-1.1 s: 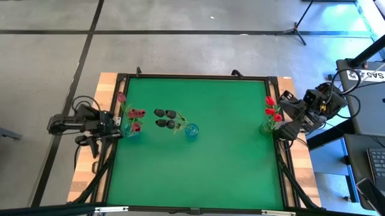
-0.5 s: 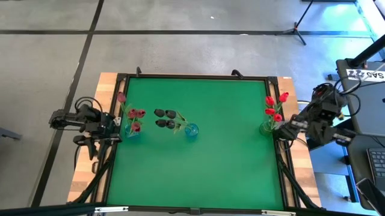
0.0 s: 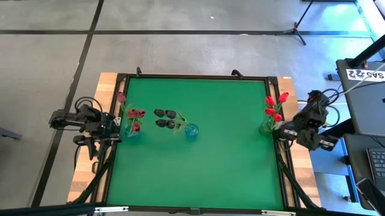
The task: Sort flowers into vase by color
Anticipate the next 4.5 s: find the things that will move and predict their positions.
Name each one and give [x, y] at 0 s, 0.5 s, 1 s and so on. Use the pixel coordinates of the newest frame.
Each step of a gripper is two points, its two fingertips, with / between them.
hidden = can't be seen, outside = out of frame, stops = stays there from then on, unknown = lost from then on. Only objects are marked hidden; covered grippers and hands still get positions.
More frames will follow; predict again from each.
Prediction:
robot's right gripper: [313, 149]/[313, 149] [290, 166]/[289, 165] [268, 169]/[267, 169] stops

